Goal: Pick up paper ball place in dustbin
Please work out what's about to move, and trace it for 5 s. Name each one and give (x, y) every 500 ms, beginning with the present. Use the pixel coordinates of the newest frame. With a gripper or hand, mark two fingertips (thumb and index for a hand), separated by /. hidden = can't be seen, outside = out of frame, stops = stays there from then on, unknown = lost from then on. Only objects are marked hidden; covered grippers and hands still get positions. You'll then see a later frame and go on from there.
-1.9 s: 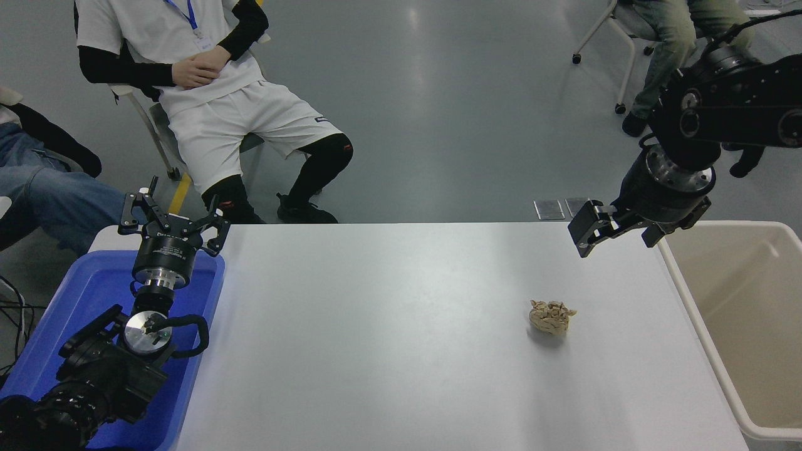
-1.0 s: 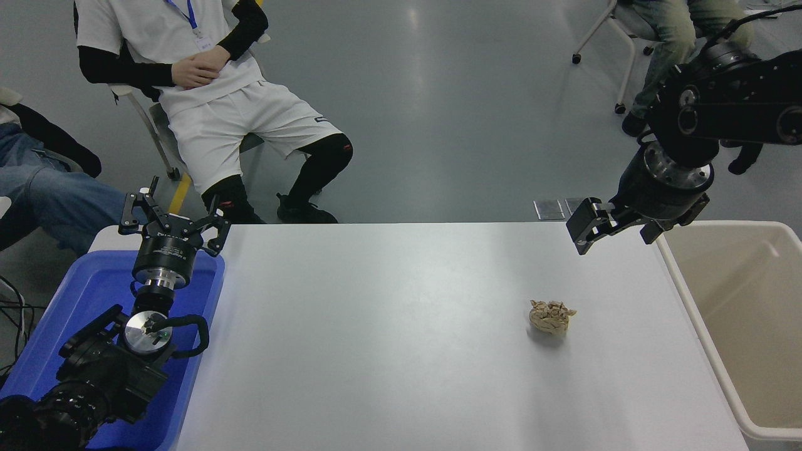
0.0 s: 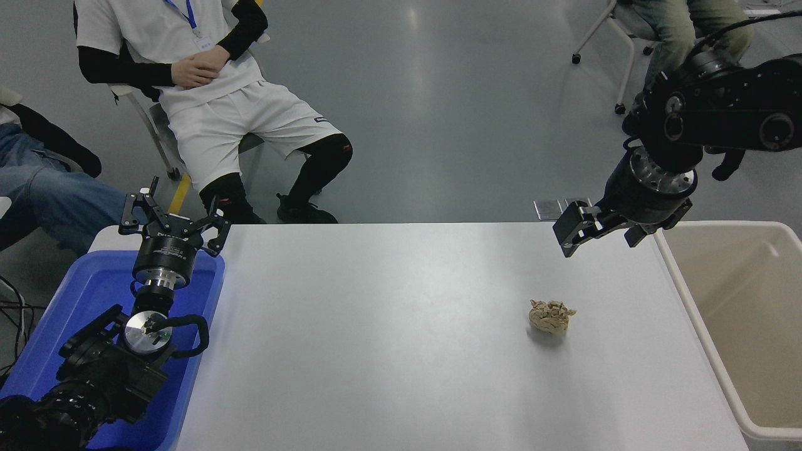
crumpled brown paper ball: (550, 318) (550, 318) (550, 318) (550, 318) (552, 318) (556, 318) (556, 318) (554, 318) (552, 319) (554, 317) (578, 309)
robot's right gripper: (571, 248)/(630, 239) (536, 263)/(590, 260) (526, 280)/(575, 278) (524, 297)/(572, 294) (537, 312)/(583, 308) (541, 311)/(587, 308) (534, 314)/(579, 312) (531, 315)/(571, 314) (547, 315)/(547, 315) (546, 315)/(546, 315) (571, 306)/(571, 306)

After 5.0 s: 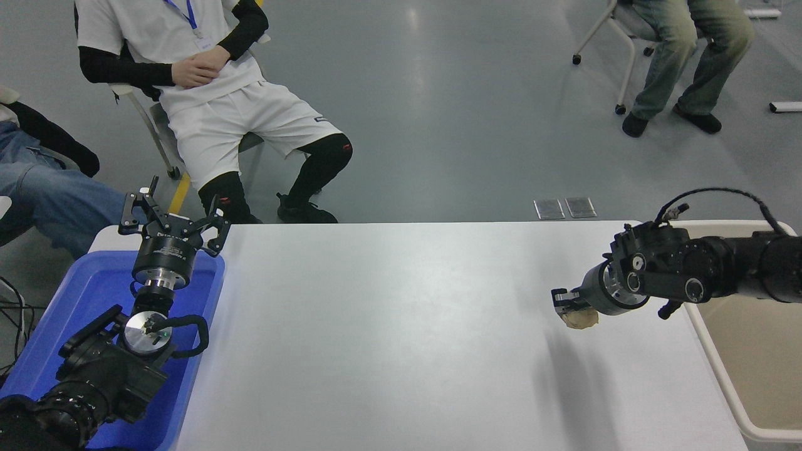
crumpled brown paper ball: (578, 309) (600, 277) (613, 180) (632, 155) (670, 148) hidden hidden hidden (801, 301) (794, 305) (790, 309)
left hand of person in white: (211, 64)/(218, 74) (211, 64)/(218, 74) (211, 64)/(218, 74) (211, 64)/(218, 74) (208, 64)/(215, 74) (191, 67)/(200, 77) (162, 80)/(168, 96) (104, 71)/(106, 92) (77, 74)/(81, 95) (80, 76)/(85, 98) (103, 100)/(108, 119)
right hand of person in white: (190, 58)/(187, 70) (190, 58)/(187, 70) (190, 58)/(187, 70) (190, 58)/(187, 70) (189, 58)/(186, 71) (183, 62)/(181, 76) (182, 64)/(182, 82) (186, 66)/(187, 84) (161, 74)/(158, 89) (110, 52)/(107, 63) (92, 30)/(90, 41)
robot's right gripper: (571, 307)/(571, 307) (590, 272)/(590, 272) (600, 181)/(600, 181) (622, 149)/(622, 149) (680, 148)/(680, 148) (798, 178)/(798, 178) outside outside outside outside (785, 289)/outside

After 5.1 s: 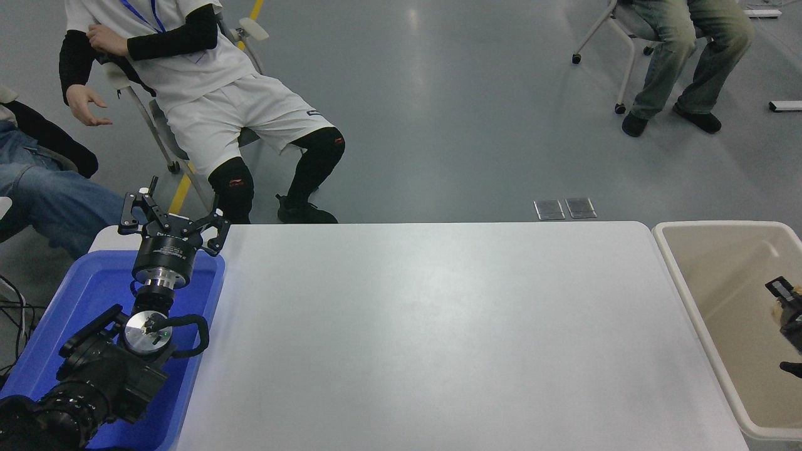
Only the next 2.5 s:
crumpled brown paper ball: (789, 309) (762, 332) hidden hidden hidden hidden
left hand of person in white: (107, 105)/(112, 123) (135, 96)/(142, 116) (143, 104)/(152, 118) (162, 107)/(169, 116) (168, 86)/(174, 96) (182, 82)/(186, 93)
right hand of person in white: (92, 28)/(89, 39) (186, 89)/(193, 114) (168, 81)/(168, 96) (124, 35)/(110, 30) (139, 27)/(135, 36) (193, 63)/(193, 75)
hand of person in blue jeans: outside outside outside (16, 79)/(29, 78) (19, 65)/(22, 76) (54, 97)/(62, 115)
robot's right gripper: (789, 287)/outside (798, 286)/outside (790, 270)/outside (754, 212)/(749, 261) (693, 172)/(665, 214) (645, 172)/(604, 204)

